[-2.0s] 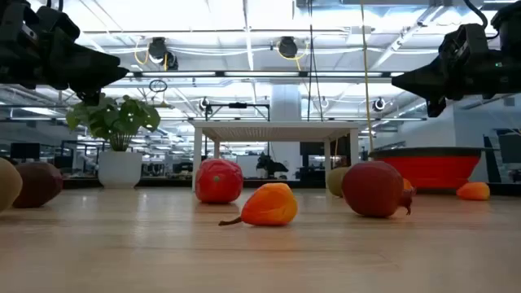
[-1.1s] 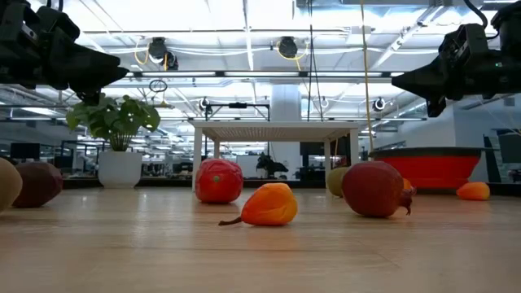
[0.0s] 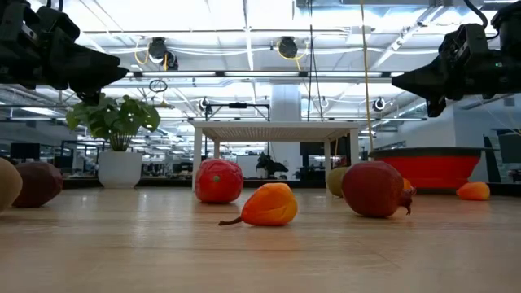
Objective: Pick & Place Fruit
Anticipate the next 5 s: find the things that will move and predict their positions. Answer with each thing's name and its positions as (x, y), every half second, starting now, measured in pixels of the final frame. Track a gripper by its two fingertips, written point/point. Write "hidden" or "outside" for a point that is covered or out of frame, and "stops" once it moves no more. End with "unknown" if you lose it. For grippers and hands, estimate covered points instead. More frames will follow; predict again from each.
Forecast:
robot's left gripper: (127, 72)/(119, 62) (127, 72)/(119, 62) (127, 72)/(119, 62) (127, 72)/(119, 62) (127, 72)/(119, 62) (128, 55)/(121, 44) (128, 54)/(121, 44) (128, 55)/(121, 44) (128, 56)/(121, 45) (128, 59)/(121, 48) (128, 63)/(121, 53)
robot's right gripper: (392, 91)/(392, 91) (392, 91)/(392, 91) (392, 90)/(392, 90) (392, 90)/(392, 90) (392, 89)/(392, 89) (392, 88)/(392, 88) (392, 77)/(392, 77) (403, 71)/(403, 71) (437, 111)/(437, 111) (452, 125)/(459, 122) (471, 137)/(492, 133)

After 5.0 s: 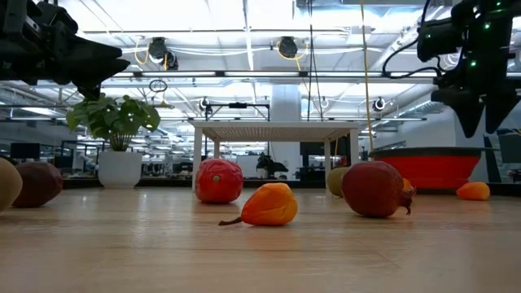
red colander with gray rim: (427, 168) (427, 168) (425, 168) (417, 168) (416, 167) (418, 148) (375, 93) (332, 37) (307, 15) (274, 32) (260, 55)
robot's left gripper: (128, 63)/(121, 53) (128, 63)/(121, 52) (128, 63)/(121, 52) (128, 59)/(121, 49) (125, 33)/(116, 19) (119, 15)/outside (123, 21)/(114, 5) (123, 21)/(114, 5) (124, 25)/(117, 9) (126, 30)/(120, 15) (127, 35)/(122, 19)
robot's right gripper: (471, 137)/(492, 133) (476, 156)/(498, 153) (463, 157)/(479, 156) (463, 156)/(465, 156) (462, 147)/(465, 147) (447, 111)/(448, 111) (401, 65)/(402, 66) (362, 49)/(363, 50) (334, 32)/(334, 33) (305, 47)/(306, 48) (286, 75)/(286, 75)

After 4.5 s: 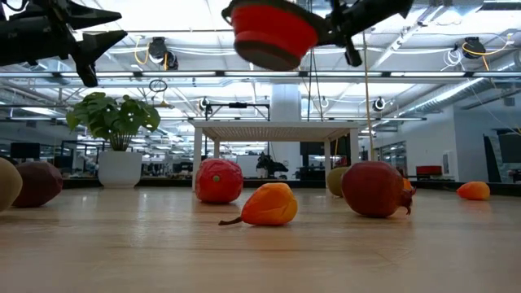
red colander with gray rim: (274, 32) (260, 55) (245, 78) (242, 84) (243, 90) (244, 79) (237, 72) (238, 66) (241, 61) (240, 58) (238, 56)
robot's left gripper: (126, 30)/(120, 15) (127, 35)/(122, 19) (129, 42)/(125, 27) (151, 37)/(152, 24) (189, 35)/(196, 24) (199, 44)/(207, 36) (200, 48)/(208, 39) (199, 53)/(207, 44) (200, 56)/(207, 46) (204, 56)/(211, 44) (210, 56)/(211, 55)
robot's right gripper: (305, 47)/(306, 48) (286, 75)/(286, 75) (278, 81)/(278, 82) (278, 81)/(278, 82) (277, 81)/(277, 82) (283, 67)/(283, 67) (273, 55)/(273, 55) (271, 49)/(272, 49) (278, 46)/(278, 47) (274, 41)/(274, 41) (270, 35)/(272, 38)

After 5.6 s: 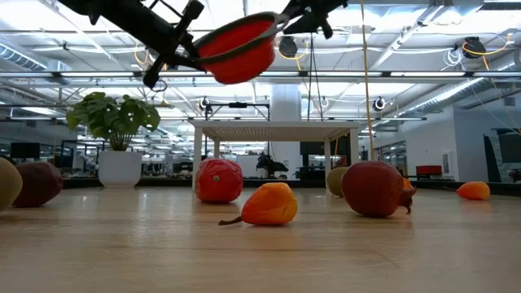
red colander with gray rim: (237, 49) (238, 56) (239, 68) (240, 81) (243, 87) (238, 81) (232, 85) (232, 86) (234, 88) stops
robot's left gripper: (210, 67)/(210, 67) (209, 74)/(209, 74) (212, 76)/(212, 76) (217, 85)/(217, 85) (207, 91)/(207, 91) (206, 88)/(206, 88) (204, 94)/(204, 94) (204, 88)/(204, 88) (208, 98)/(208, 98) (207, 99)/(207, 99) (211, 98)/(211, 98)
robot's right gripper: (280, 23)/(287, 31) (316, 19)/(318, 22) (321, 14)/(321, 14) (346, 16)/(346, 16) (354, 23)/(354, 23) (354, 25)/(354, 25) stops

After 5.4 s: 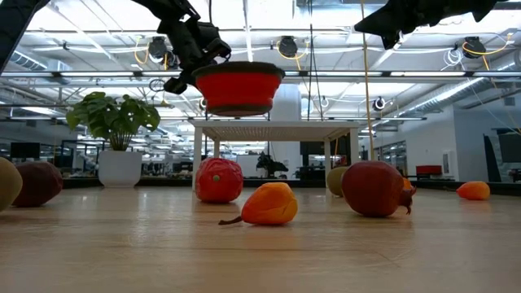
robot's left gripper: (211, 98)/(211, 98) (211, 98)/(212, 98) (212, 102)/(217, 98) (208, 105)/(214, 100) (194, 86)/(203, 78) (180, 31)/(182, 29) (191, 8)/(191, 8) (201, 8)/(201, 7) (198, 10)/(198, 9) (192, 15)/(192, 15) (190, 17)/(190, 17)
robot's right gripper: (355, 28)/(355, 28) (355, 28)/(355, 28) (355, 28)/(355, 28) (355, 28)/(355, 28) (355, 28)/(355, 28) (355, 28)/(355, 28) (358, 29)/(358, 29) (378, 21)/(378, 21) (387, 65)/(387, 65) (379, 58)/(379, 58) (388, 56)/(388, 56)

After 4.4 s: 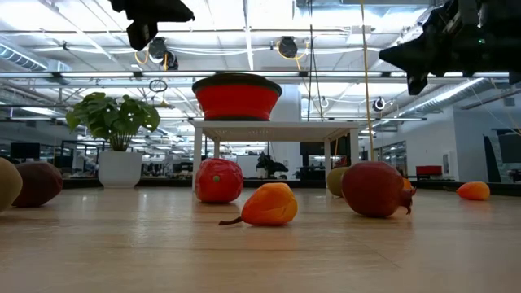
robot's left gripper: (193, 16)/(193, 15) (190, 16)/(190, 16) (196, 35)/(197, 33) (227, 63)/(227, 63) (229, 103)/(229, 103) (231, 119)/(236, 118) (217, 126)/(244, 117) (206, 152)/(257, 132) (214, 163)/(263, 140) (230, 148)/(269, 130) (206, 163)/(249, 149)
robot's right gripper: (378, 57)/(378, 57) (385, 55)/(385, 55) (399, 58)/(399, 58) (399, 58)/(399, 58) stops

